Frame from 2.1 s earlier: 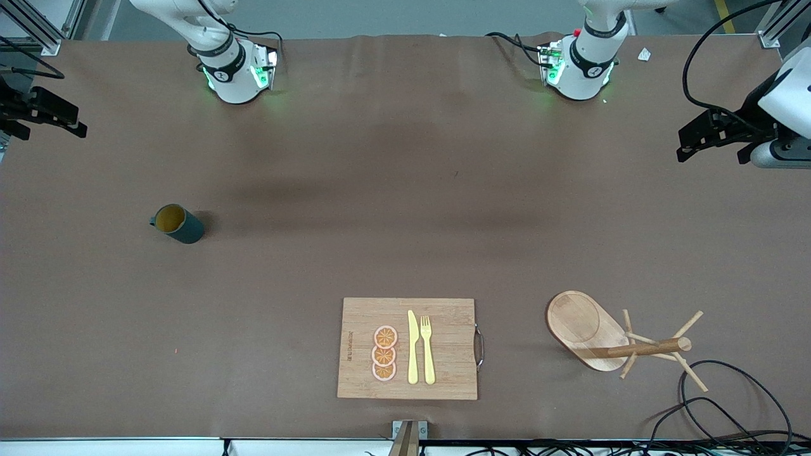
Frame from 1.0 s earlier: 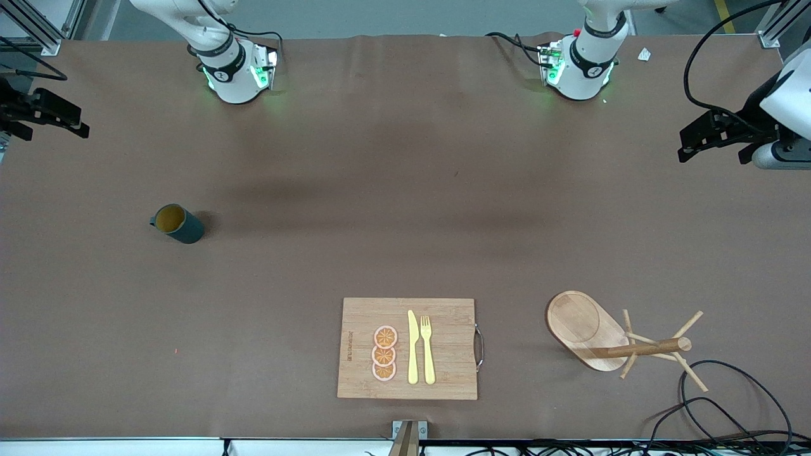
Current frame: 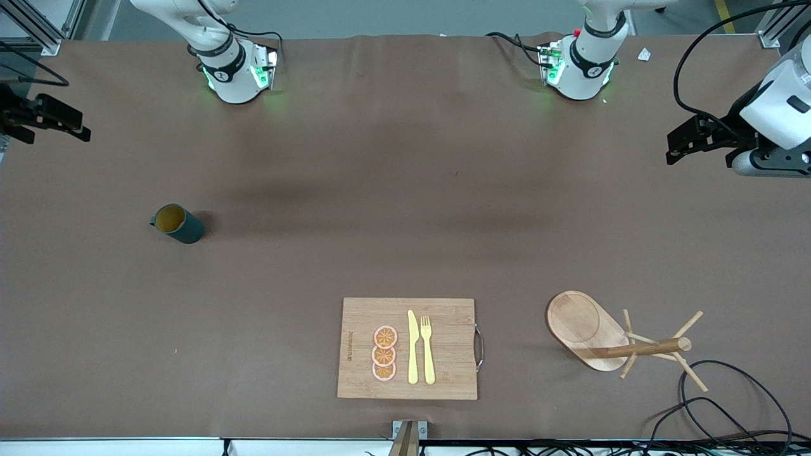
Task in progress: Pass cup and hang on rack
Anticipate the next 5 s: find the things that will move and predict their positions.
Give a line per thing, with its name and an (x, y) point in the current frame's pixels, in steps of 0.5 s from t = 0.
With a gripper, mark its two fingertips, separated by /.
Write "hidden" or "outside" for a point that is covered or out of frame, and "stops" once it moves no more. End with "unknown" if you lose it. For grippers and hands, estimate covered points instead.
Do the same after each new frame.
dark teal mug: (179, 224) (179, 224) (179, 224) (179, 224) (179, 224) (180, 223) (197, 216) (263, 204) (330, 199) (383, 200) (413, 204)
robot's right gripper: (36, 140)/(88, 138) (74, 201)/(119, 196) (104, 229)/(140, 210) (132, 235)/(160, 214) (147, 236)/(169, 219) (164, 232)/(166, 230) (170, 226)/(171, 226) (243, 206)/(245, 205) (334, 188)/(336, 188) (384, 193)/(385, 193) (397, 201)/(398, 201)

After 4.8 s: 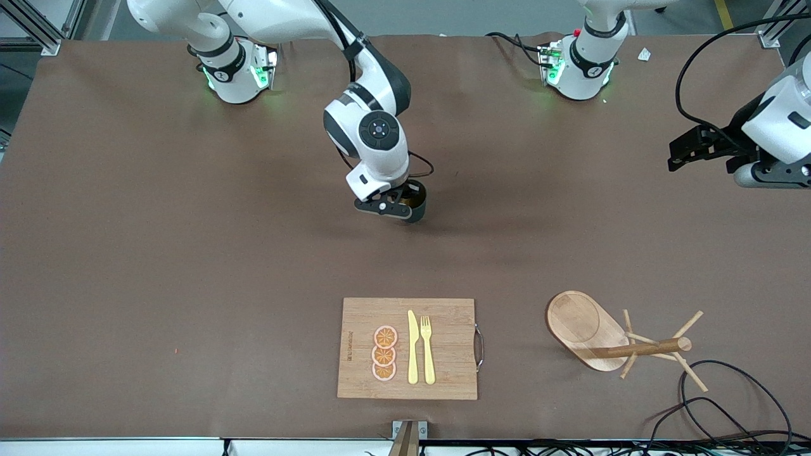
robot's left gripper: (672, 166)/(726, 168) (643, 173)/(696, 176) (610, 173)/(663, 168) (570, 180)/(619, 168) (494, 190)/(538, 174) (431, 185)/(469, 166) (396, 180)/(426, 158) (388, 184)/(414, 162) (389, 190)/(410, 173) (392, 201)/(410, 186) (398, 207)/(414, 195)
robot's right gripper: (395, 197)/(396, 197) (400, 204)/(401, 204) (397, 205)/(413, 208) (370, 208)/(406, 212) (262, 222)/(301, 219) (118, 225)/(160, 225) (61, 202)/(110, 204) (53, 199)/(101, 202) (62, 198)/(112, 199) (64, 194)/(112, 201) (53, 191)/(103, 196)

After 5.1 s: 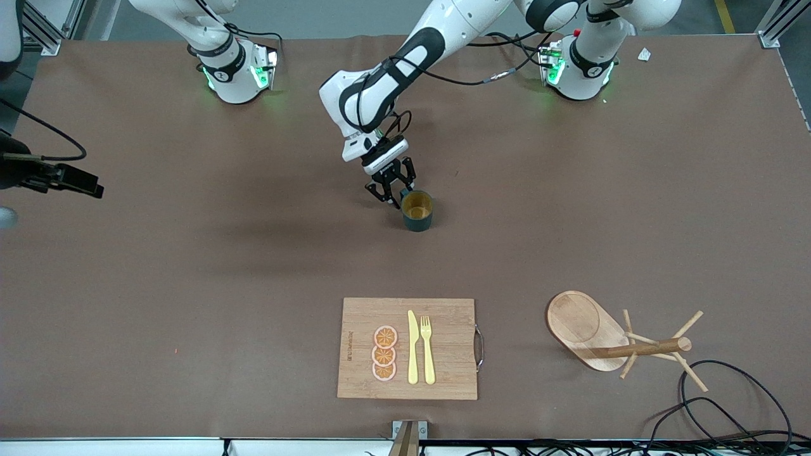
dark teal mug: (417, 210) (418, 214) (439, 220) (462, 227) (510, 260) (554, 288) (587, 303) (602, 315) (605, 320) stops
robot's left gripper: (399, 207)/(413, 196) (404, 206)/(411, 201) (402, 209)/(408, 204) (431, 213)/(438, 207) (497, 250)/(503, 242) (542, 280)/(545, 271) (584, 295)/(584, 285) (608, 308)/(606, 298) (609, 314)/(608, 304) (611, 320)/(608, 310) (619, 321)/(617, 311)
robot's right gripper: (49, 187)/(99, 192) (41, 166)/(92, 169) (35, 156)/(87, 159) (31, 151)/(83, 155) (32, 150)/(84, 153) stops

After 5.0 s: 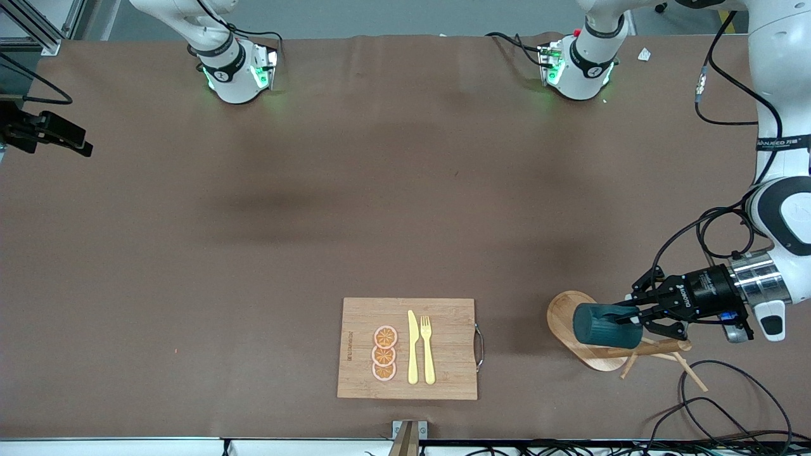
dark teal mug: (607, 326) (616, 327) (626, 329) (627, 332) stops
robot's left gripper: (618, 321)/(615, 311) (629, 323)/(626, 313) (641, 325)/(637, 315) (638, 325)/(635, 315) (643, 326)/(639, 314) (652, 332)/(644, 310) (649, 316)/(645, 276) (615, 267)/(639, 238) (627, 234)/(669, 214) (665, 186)/(721, 174) (695, 149)/(754, 143)

